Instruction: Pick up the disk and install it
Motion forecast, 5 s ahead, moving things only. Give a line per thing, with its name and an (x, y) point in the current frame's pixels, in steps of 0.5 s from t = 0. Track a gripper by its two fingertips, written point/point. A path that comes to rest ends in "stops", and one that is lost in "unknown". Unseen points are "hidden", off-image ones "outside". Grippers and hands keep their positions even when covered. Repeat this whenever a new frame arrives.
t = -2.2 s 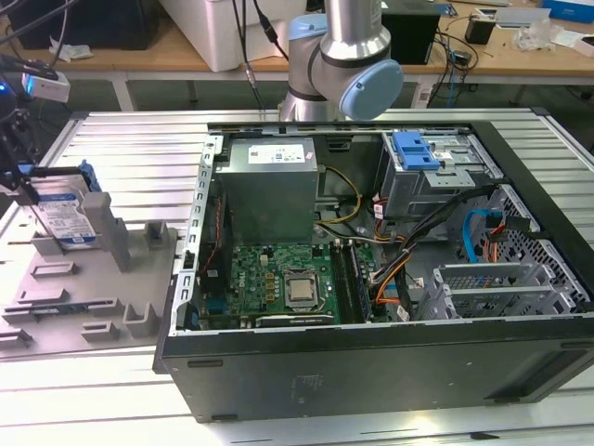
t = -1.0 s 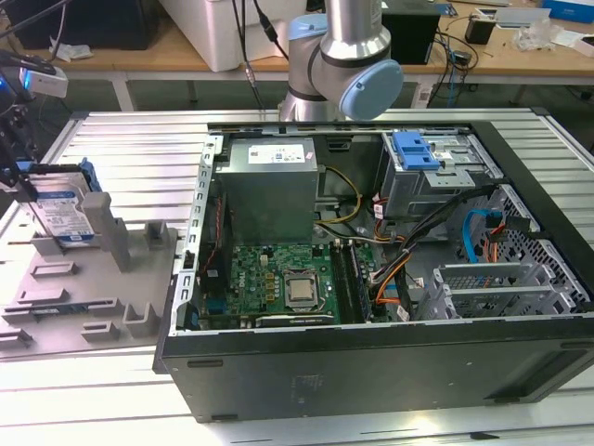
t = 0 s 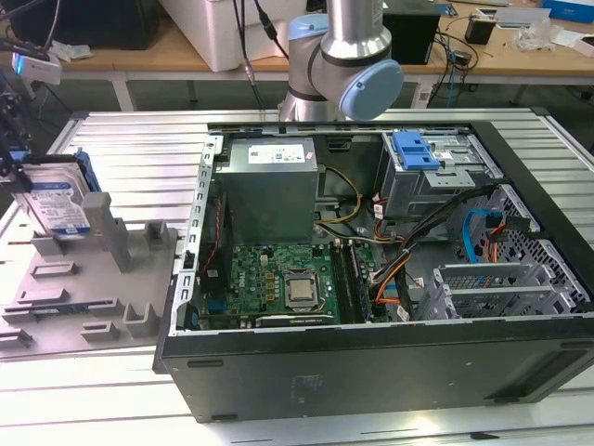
hard disk in blue caddy: (60, 200) (56, 192) (52, 186) (48, 179) (45, 171) (42, 164) (40, 156) (36, 148) (34, 139) (34, 130) (36, 121)
gripper: (33, 183)/(26, 197) (29, 177)/(21, 190) (24, 169)/(16, 182) (19, 162)/(11, 175) (15, 154)/(6, 167) (11, 147)/(3, 160) (8, 140)/outside (2, 130)/outside outside outside (0, 101)/outside

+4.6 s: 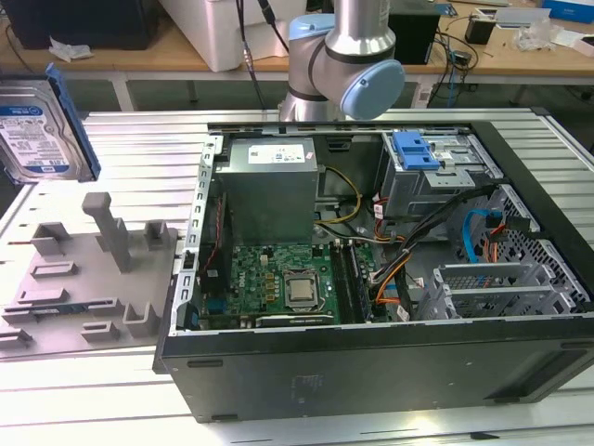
hard disk in blue caddy: (34, 128) (37, 119) (40, 111) (45, 102) (51, 94) (59, 86) (68, 77) (79, 68) (93, 61) (107, 55) (123, 52)
gripper: outside (1, 99)/outside (3, 91)/outside (7, 84)/outside (14, 74)/(6, 88) (22, 65)/(13, 79) (31, 55)/(23, 70) (39, 47)/(32, 61) (56, 37)/(49, 52) (71, 32)/(64, 47) (85, 29)/(79, 43)

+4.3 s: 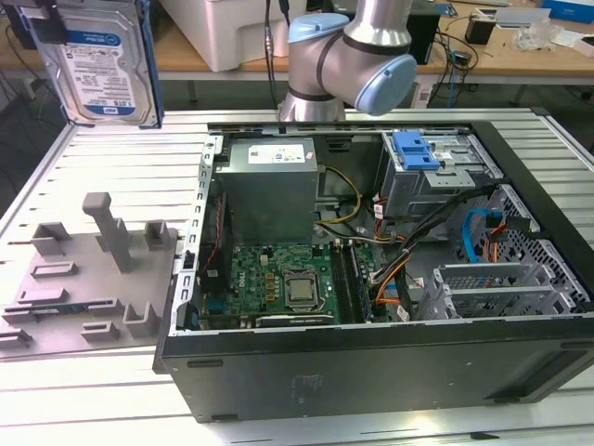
hard disk in blue caddy: (101, 57) (117, 54) (133, 51) (149, 48) (164, 45) (170, 44) (175, 44) (180, 44) (187, 45) (193, 46) (199, 46)
gripper: (65, 34)/(59, 48) (79, 30)/(73, 45) (94, 27)/(88, 41) (113, 24)/(108, 38) (131, 21)/(127, 36) (147, 20)/(144, 34) (149, 20)/(146, 34) (149, 20)/(146, 34) (150, 20)/(146, 35) (154, 21)/(150, 35) (162, 22)/(160, 37)

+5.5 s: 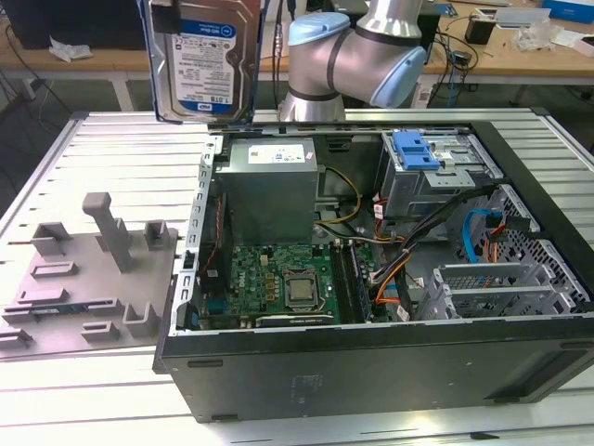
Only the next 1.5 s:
hard disk in blue caddy: (205, 47) (213, 49) (222, 50) (230, 52)
gripper: (174, 24)/(171, 38) (185, 25)/(183, 39) (190, 26)/(189, 41) (202, 29)/(201, 43)

